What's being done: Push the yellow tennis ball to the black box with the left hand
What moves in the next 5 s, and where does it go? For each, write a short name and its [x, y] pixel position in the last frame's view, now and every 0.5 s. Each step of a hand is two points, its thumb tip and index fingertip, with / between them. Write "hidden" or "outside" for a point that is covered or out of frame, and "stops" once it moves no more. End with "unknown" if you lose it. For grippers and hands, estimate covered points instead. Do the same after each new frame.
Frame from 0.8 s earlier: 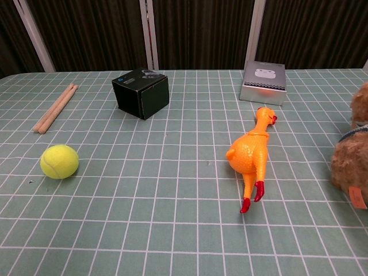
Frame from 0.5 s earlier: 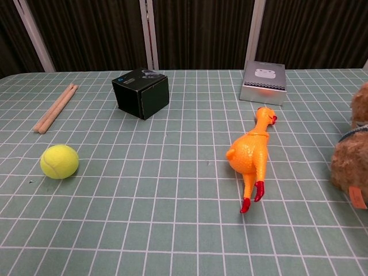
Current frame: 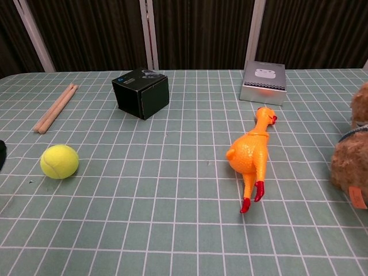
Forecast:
yellow tennis ball: [59, 162] [59, 162] [59, 162] [64, 153] [68, 147] [66, 147] [76, 140] [89, 131] [101, 125] [110, 119] [119, 115]
left robot hand: outside [39, 207]/[38, 203] [35, 207]/[36, 203] [39, 199]/[42, 193] [43, 193]/[47, 186] [42, 189]/[46, 182] [53, 177]/[57, 171] [66, 165]/[70, 160] [81, 157]/[84, 154] [91, 149]/[93, 146] [100, 142]/[101, 139]

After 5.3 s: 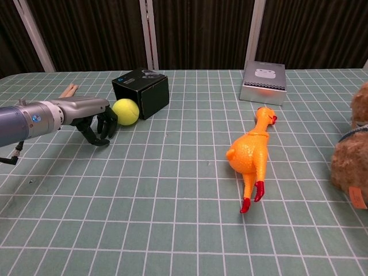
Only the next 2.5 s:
yellow tennis ball: [125, 112] [130, 106] [136, 101] [144, 96] stops
left robot hand: [109, 141]/[110, 137] [114, 133]/[120, 126] [121, 127]/[130, 115] [122, 127]/[137, 101] [116, 140]/[139, 102] outside

